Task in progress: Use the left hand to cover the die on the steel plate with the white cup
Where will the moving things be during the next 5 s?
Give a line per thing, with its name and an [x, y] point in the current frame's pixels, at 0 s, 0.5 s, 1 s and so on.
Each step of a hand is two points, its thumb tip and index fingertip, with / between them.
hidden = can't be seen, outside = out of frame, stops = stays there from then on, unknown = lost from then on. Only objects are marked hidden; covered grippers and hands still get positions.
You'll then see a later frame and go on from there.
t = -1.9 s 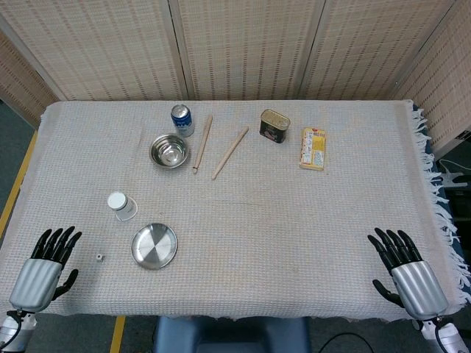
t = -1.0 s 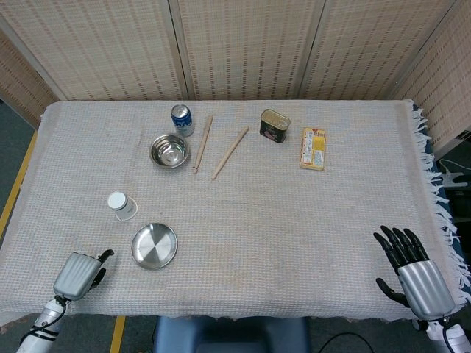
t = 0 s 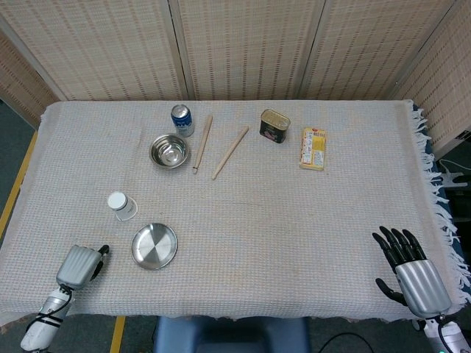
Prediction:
small white die: hidden hidden [126, 251] hidden hidden [168, 244] stops
left hand: [102, 262]/[107, 251] [100, 261]/[105, 252] [117, 256]/[122, 248] [143, 251]/[149, 241] [147, 245]/[156, 227] [132, 232]/[142, 203] [122, 220]/[130, 188] [119, 216]/[128, 190] [117, 213]/[124, 193] [119, 213]/[126, 193] [122, 214]/[130, 195]

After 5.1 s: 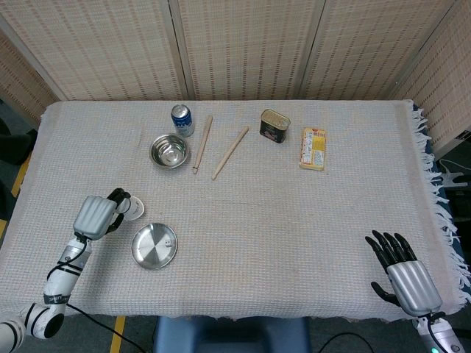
white cup: [129, 207] [150, 234] [153, 242] [145, 239] [148, 242] [146, 238] [126, 229] [127, 240] [121, 229] [123, 229] [115, 228]
steel plate: [155, 246] [155, 246] [155, 246] [151, 244] [147, 243] [145, 243] [134, 234] [135, 239] [128, 235] stops
left hand: [122, 215]/[130, 196] [142, 242]/[152, 224] [151, 251]/[161, 233] [140, 248]/[151, 229] [141, 251]/[151, 231] [141, 246]/[152, 228] [121, 238]/[131, 218] [130, 251]/[140, 232] [120, 239]/[128, 219] [120, 238]/[128, 219] [110, 236]/[118, 217]

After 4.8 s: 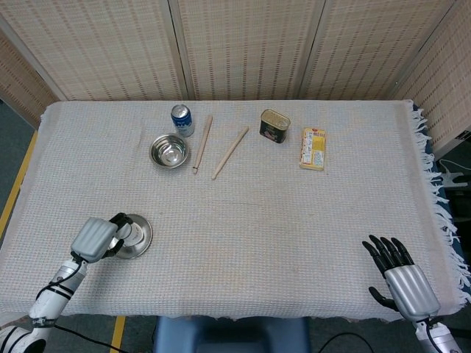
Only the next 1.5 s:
white cup: [127, 232] [96, 221] [89, 221] [95, 224]
left hand: [122, 240]/[132, 222] [91, 230]/[98, 210] [84, 229]/[90, 209] [90, 234]/[96, 204]

